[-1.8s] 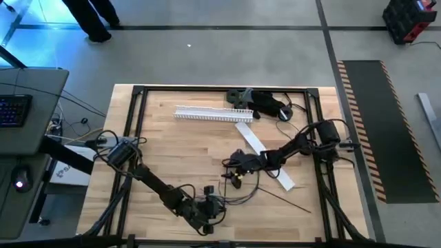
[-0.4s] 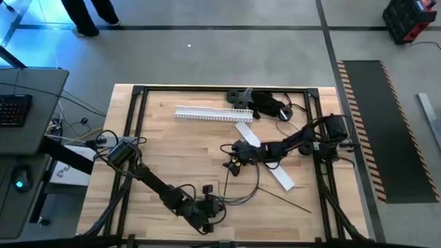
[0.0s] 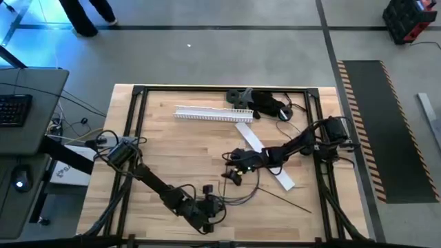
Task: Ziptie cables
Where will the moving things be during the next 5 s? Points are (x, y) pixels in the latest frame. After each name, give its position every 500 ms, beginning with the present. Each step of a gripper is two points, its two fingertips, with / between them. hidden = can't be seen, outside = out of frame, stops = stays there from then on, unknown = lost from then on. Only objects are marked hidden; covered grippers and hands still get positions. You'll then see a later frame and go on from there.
black zip tie: (225, 181) (225, 177) (226, 191) (223, 190) (220, 189) (220, 188) (218, 188) (218, 190) (216, 188) stops
left gripper: (221, 198)/(221, 202) (221, 198)/(221, 202) (226, 199)/(226, 203) (226, 198)/(226, 201) (225, 197)/(225, 200) (222, 198)/(223, 201) (222, 197)/(223, 201) (226, 196)/(226, 199) (223, 193)/(223, 195) (214, 190)/(214, 193) (213, 190)/(213, 193)
right gripper: (222, 174)/(223, 176) (223, 172)/(224, 174) (228, 175)/(229, 177) (227, 175)/(227, 177) (224, 174)/(225, 176) (218, 172)/(219, 175) (216, 174)/(217, 178) (219, 179)/(220, 181) (219, 183)/(219, 185) (214, 182)/(215, 184) (212, 177)/(213, 179)

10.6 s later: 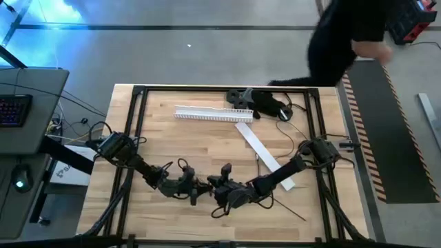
left gripper: (213, 185)/(213, 188) (211, 184)/(211, 187) (211, 184)/(211, 187) (211, 184)/(211, 187) (211, 183)/(211, 186) (212, 183)/(212, 186) (213, 184)/(213, 187) (214, 184)/(214, 186) (216, 186)/(216, 189) (219, 191)/(219, 194) (220, 192)/(219, 194)
right gripper: (207, 178)/(209, 181) (207, 181)/(209, 184) (208, 179)/(208, 183) (209, 176)/(208, 183) (212, 171)/(211, 178) (211, 174)/(212, 179) (209, 176)/(210, 180) (208, 178)/(208, 181) (215, 181)/(215, 187) (228, 186)/(224, 196) (231, 192)/(229, 204)

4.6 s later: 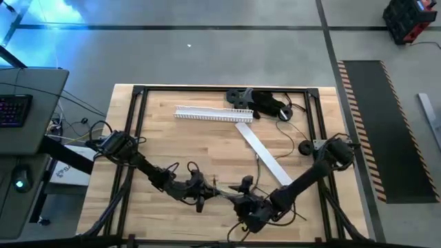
black zip tie: (215, 189) (215, 189) (220, 193) stops
right gripper: (229, 187)/(226, 197) (231, 193)/(229, 205) (229, 196)/(226, 208) (226, 194)/(222, 204) (225, 195)/(223, 202) (225, 196)/(224, 201) (226, 196)/(227, 200) (230, 193)/(229, 199) (229, 188)/(226, 197) (228, 190)/(226, 197) (228, 194)/(227, 198)

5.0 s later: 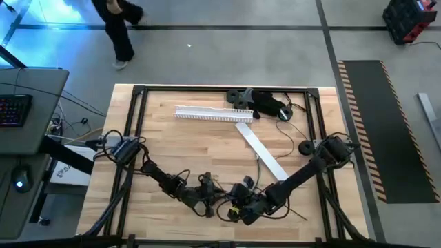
grey cable bundle: (240, 192) (238, 193) (236, 194) (236, 194) (237, 195) (237, 195) (237, 195) (234, 197) (233, 200) stops
black zip tie: (222, 191) (221, 194) (220, 196) (220, 196) (222, 196) (223, 197) (223, 197) (223, 199) (222, 201) (219, 202) (219, 204)
left gripper: (226, 192)/(225, 197) (217, 196)/(217, 208) (208, 198)/(209, 210) (209, 195)/(209, 205) (213, 196)/(212, 205) (215, 199)/(213, 205) (213, 201)/(212, 205) (208, 205)/(208, 209) (208, 202)/(207, 206) (206, 195)/(206, 199) (206, 195)/(205, 200)

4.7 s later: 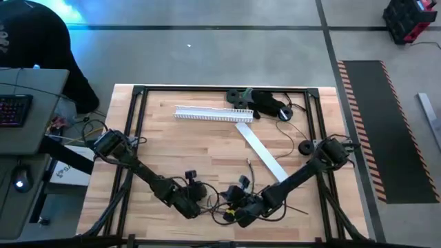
black zip tie: (218, 203) (219, 204) (221, 204) (221, 205) (222, 205) (223, 206) (223, 209) stops
left gripper: (204, 192)/(204, 197) (207, 198)/(206, 202) (210, 203)/(208, 206) (206, 200)/(204, 205) (216, 204)/(214, 212) (217, 208)/(214, 217) (214, 209)/(212, 218) (212, 211)/(209, 218) (214, 213)/(211, 219) (217, 209)/(214, 217) (218, 208)/(216, 216)
right gripper: (220, 194)/(222, 197) (221, 194)/(222, 197) (222, 194)/(223, 197) (222, 194)/(224, 198) (224, 194)/(225, 197) (226, 194)/(226, 197) (227, 198)/(228, 201) (227, 204)/(228, 207) stops

